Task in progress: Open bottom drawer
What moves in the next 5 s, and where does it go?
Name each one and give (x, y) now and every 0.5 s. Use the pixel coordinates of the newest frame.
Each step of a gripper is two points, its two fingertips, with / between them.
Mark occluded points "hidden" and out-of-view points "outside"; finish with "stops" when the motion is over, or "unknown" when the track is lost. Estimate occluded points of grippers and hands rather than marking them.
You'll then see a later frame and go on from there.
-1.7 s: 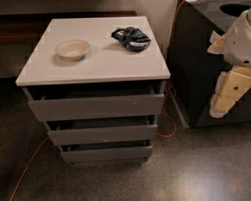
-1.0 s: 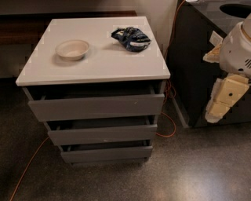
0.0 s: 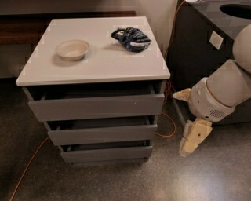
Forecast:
robot gripper: (173, 96)/(183, 155) (158, 109)/(167, 166) (149, 118)/(156, 172) (142, 126)/(148, 176) (138, 135)/(145, 182) (137, 143)/(143, 187) (134, 147)/(141, 187) (132, 149)/(139, 186) (131, 150)/(138, 185) (131, 151)/(137, 184) (130, 150)/(136, 183)

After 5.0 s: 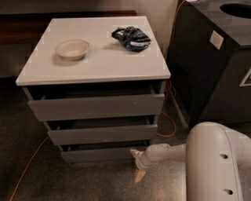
gray drawer: (107, 152) (107, 152) (107, 152) (107, 152) (106, 153) (106, 155) (106, 155) (106, 156) (106, 157) (106, 158) (106, 161)
robot gripper: (130, 150)/(136, 183) (129, 147)/(134, 178) (128, 146)/(132, 173) (128, 146)/(129, 166) (127, 148)/(128, 157) (127, 150)/(128, 158) (127, 151)/(127, 158) (127, 152)/(127, 159) (126, 156)/(127, 163) (126, 157)/(127, 165) (125, 161)/(125, 169)

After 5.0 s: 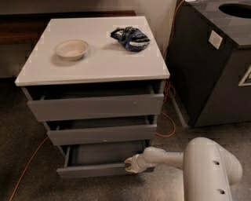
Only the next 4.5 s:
gray drawer: (106, 161) (106, 162) (106, 164) (106, 166) (106, 166) (106, 166) (106, 166) (106, 166) (106, 168) (106, 170)
robot gripper: (125, 161)/(125, 169) (123, 162)/(124, 176) (122, 163)/(123, 183) (121, 163)/(122, 184) (121, 165)/(121, 175) (120, 166)/(121, 169) (120, 166)/(120, 169) (119, 168)/(120, 171) (118, 173)/(119, 175) (118, 176)/(119, 179)

